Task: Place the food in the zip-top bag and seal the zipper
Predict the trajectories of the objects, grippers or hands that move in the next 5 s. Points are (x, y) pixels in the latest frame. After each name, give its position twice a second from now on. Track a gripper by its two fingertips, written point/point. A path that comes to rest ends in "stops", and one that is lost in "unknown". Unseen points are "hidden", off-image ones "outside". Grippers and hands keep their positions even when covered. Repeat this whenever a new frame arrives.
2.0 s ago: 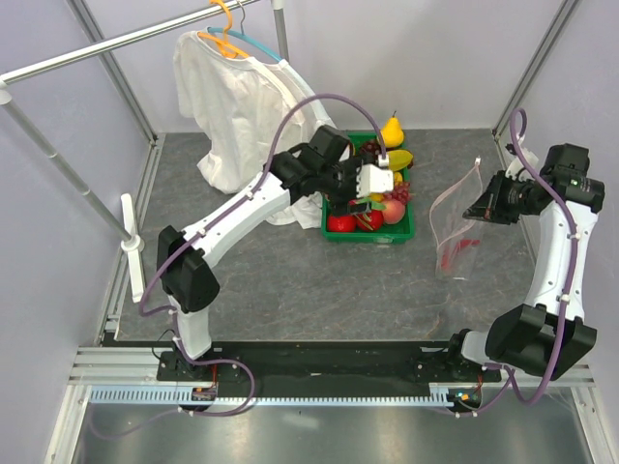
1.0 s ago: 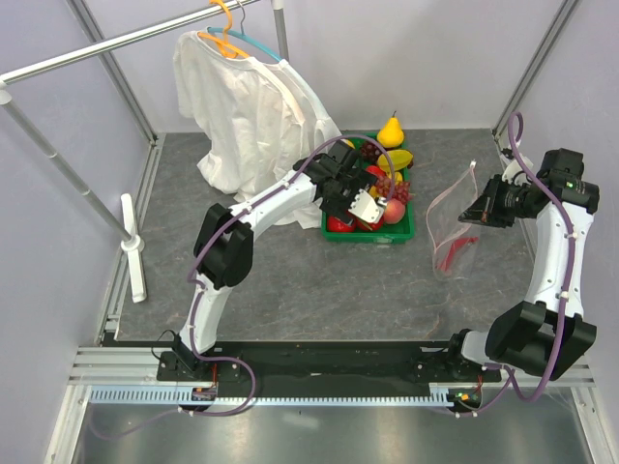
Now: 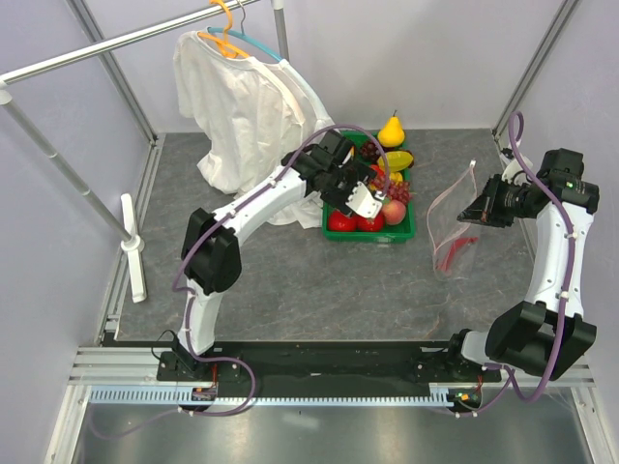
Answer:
clear zip-top bag: (454, 226) (452, 225) (452, 226) (452, 229) (455, 240) (448, 240) (451, 232) (452, 226) (462, 207) (460, 211) (457, 213)
red chili pepper: (456, 250) (455, 250) (456, 250) (457, 251) (468, 260) (460, 261) (468, 245) (472, 240) (482, 224) (479, 228) (475, 231)
red dragon fruit with green leaves: (366, 193) (397, 167) (455, 177) (442, 188) (435, 211) (420, 212) (429, 233) (430, 230) (436, 226) (432, 224) (428, 222)
left gripper: (351, 212)/(368, 193) (382, 186)/(391, 165) (446, 192)/(455, 177) (439, 200)/(450, 187) (436, 223)/(449, 211) (419, 218)/(433, 210) (403, 215)/(418, 209) (385, 223)/(394, 217) (384, 241)/(393, 238) (396, 238)/(404, 233) (404, 235)/(411, 231)
right gripper: (458, 217)/(458, 219) (455, 215)/(456, 218) (453, 212)/(454, 215) (453, 211)/(454, 214) (456, 210)/(457, 213) (451, 208)/(452, 211) (449, 206)/(450, 209) (449, 204)/(450, 207) (448, 200)/(449, 203) (448, 196)/(449, 199) (447, 194)/(448, 197)

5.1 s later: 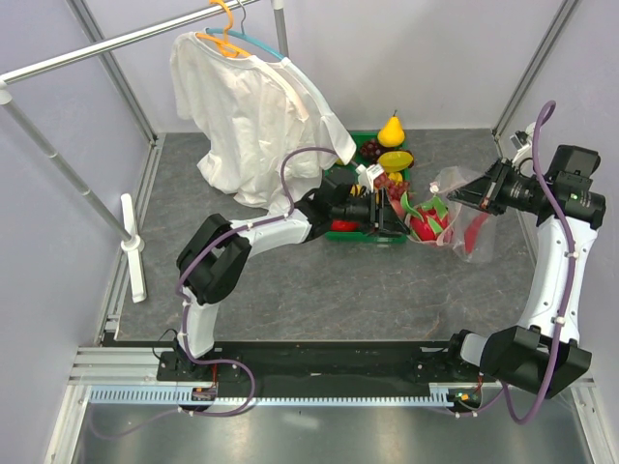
clear zip-top bag: (457, 214) (464, 217) (461, 218) (452, 231) (452, 239) (441, 251) (443, 254) (442, 253) (441, 251) (439, 248) (435, 249)
red chili pepper: (474, 231) (486, 233) (482, 234) (458, 261) (455, 279) (437, 292) stops
red dragon fruit with green leaves: (427, 221) (428, 222) (429, 227) (441, 240) (439, 259) (422, 275) stops
red tomato: (341, 220) (341, 220) (341, 220) (341, 220) (341, 220) (341, 220) (341, 220) (341, 220) (346, 218) (390, 201) (426, 208)
left gripper: (404, 235)/(411, 231) (410, 231)/(415, 228) (408, 238)/(412, 236) (416, 233)/(419, 231) (415, 226)/(423, 223) (383, 220)/(401, 212) (352, 229)/(373, 216) (341, 232)/(361, 221) (340, 227)/(358, 218) (377, 215)/(397, 197) (408, 224)/(427, 203)
right gripper: (447, 194)/(448, 197) (445, 195)/(446, 198) (445, 197)/(446, 200) (473, 210)/(474, 213) (483, 213)/(484, 216) (479, 219)/(480, 222) (480, 214)/(481, 217) (478, 213)/(479, 215) (476, 211)/(477, 214) (471, 209)/(472, 212) (467, 209)/(468, 212)

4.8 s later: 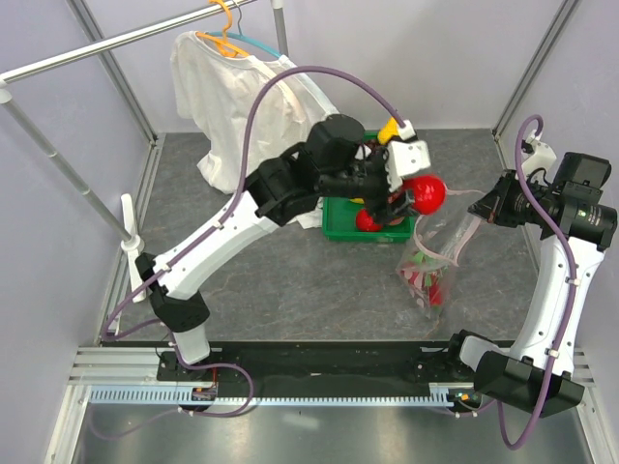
red tomato: (424, 194) (430, 232) (439, 241) stops
light red grape bunch: hidden hidden (391, 188) (391, 188) (391, 188) hidden hidden (389, 166) (420, 171) (442, 200) (441, 215)
left gripper: (404, 215)/(420, 193) (416, 239)/(440, 218) (362, 226)/(386, 210) (358, 209)/(381, 198) (375, 202)/(392, 194) (381, 205)/(394, 194) (384, 198)/(394, 190) (383, 171)/(390, 164) (407, 165)/(413, 158) (427, 195)/(433, 188) (418, 220)/(432, 213)

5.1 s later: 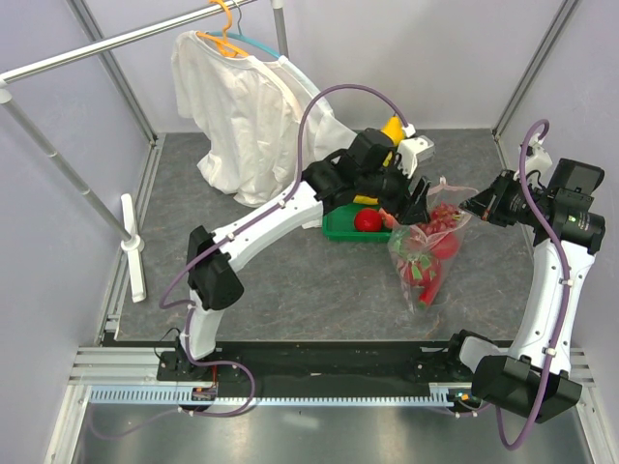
light red grape bunch: (440, 218) (424, 229) stops
yellow banana bunch: (375, 189) (375, 189) (375, 189) (375, 189) (375, 190) (374, 190) (370, 190) (364, 187) (378, 189) (388, 189) (385, 161)
yellow-green starfruit: hidden (395, 160) (395, 160) (395, 160) (394, 160) (392, 161) (389, 162) (380, 162) (377, 166) (384, 165) hidden
white shirts on hangers: (256, 125) (252, 125) (254, 125) (255, 125) (253, 125) (253, 125) (253, 125) (250, 126) (248, 127) (241, 128) (239, 129)
left gripper: (414, 225)/(430, 218) (373, 209)/(397, 197) (357, 206)/(381, 195) (356, 202)/(379, 192) (349, 205)/(372, 197) (346, 203)/(365, 195) (342, 201)/(359, 194) (336, 199)/(353, 193) (348, 202)/(364, 195) (357, 206)/(374, 200) (351, 186)/(365, 178)

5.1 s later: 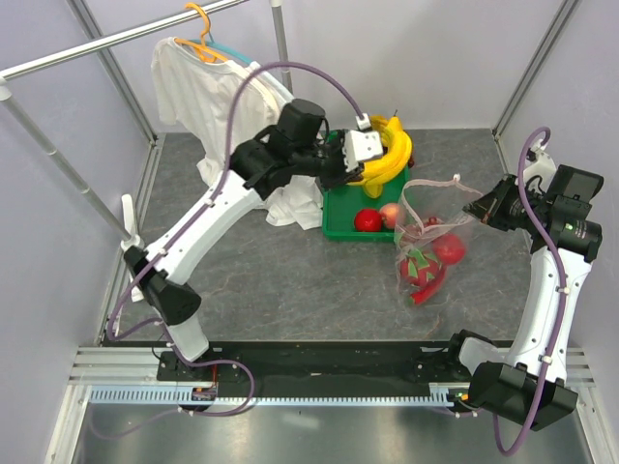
red chili pepper: (431, 286) (431, 287) (430, 288) (430, 289) (430, 288) (433, 289) (440, 288) (448, 287) (451, 285) (442, 285) (441, 287)
red dragon fruit with green leaves: (420, 268) (418, 269) (418, 270) (419, 271) (419, 271) (421, 272) (428, 272) (434, 272) (435, 270) (428, 270) (427, 271)
yellow banana bunch: (385, 158) (404, 181) (424, 208) (425, 208) (423, 213) (428, 214) (426, 221) (424, 228) stops
left gripper: (350, 184)/(364, 175) (370, 198)/(381, 190) (392, 212)/(400, 205) (399, 210)/(407, 204) (403, 214)/(413, 207) (406, 214)/(418, 206) (391, 221)/(404, 215) (376, 229)/(389, 223) (378, 244)/(387, 234) (394, 259)/(398, 241) (400, 252)/(405, 236)
right gripper: (463, 208)/(464, 211) (462, 211)/(463, 214) (462, 215)/(463, 218) (460, 215)/(461, 218) (458, 215)/(459, 218) (456, 215)/(457, 218) (454, 215)/(455, 218) stops

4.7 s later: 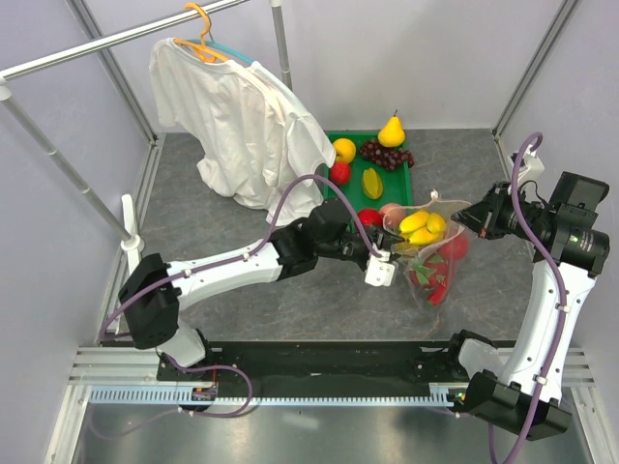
clear zip-top bag: (429, 247) (429, 247) (418, 248) (390, 251) (367, 262) (359, 267) (361, 267) (358, 265) (343, 255) stops
red chili pepper: (442, 286) (440, 287) (427, 291) (398, 294) (377, 304) (369, 309) (369, 308) (369, 307) (362, 297) stops
red dragon fruit with green leaves: (427, 271) (427, 271) (417, 275) (397, 279) (376, 283) (367, 285) (368, 285) (367, 283) (359, 274) (353, 276) (351, 282)
light red grape bunch: hidden hidden hidden (364, 279) (347, 282) (340, 283) (342, 283) (340, 281) (337, 276) stops
yellow banana bunch: (422, 229) (422, 227) (411, 233) (380, 254) (356, 255) (351, 250) (354, 247) (348, 248) (331, 243) (325, 243) (330, 246)
left gripper: (400, 256)/(404, 239) (400, 249)/(406, 234) (399, 247)/(403, 241) (393, 250)/(397, 245) (384, 246)/(388, 242) (381, 240)/(385, 237) (384, 239)/(388, 235) (376, 239)/(381, 234) (317, 234)/(309, 216) (279, 246)/(262, 218) (294, 241)/(285, 217)
right gripper: (451, 216)/(452, 218) (451, 216)/(452, 218) (440, 208)/(441, 211) (403, 201)/(404, 204) (411, 213)/(409, 219) (422, 224)/(413, 241) (409, 222)/(398, 247) (384, 221)/(379, 235) (363, 224)/(362, 229) (359, 234)/(359, 238) (366, 244)/(366, 247)

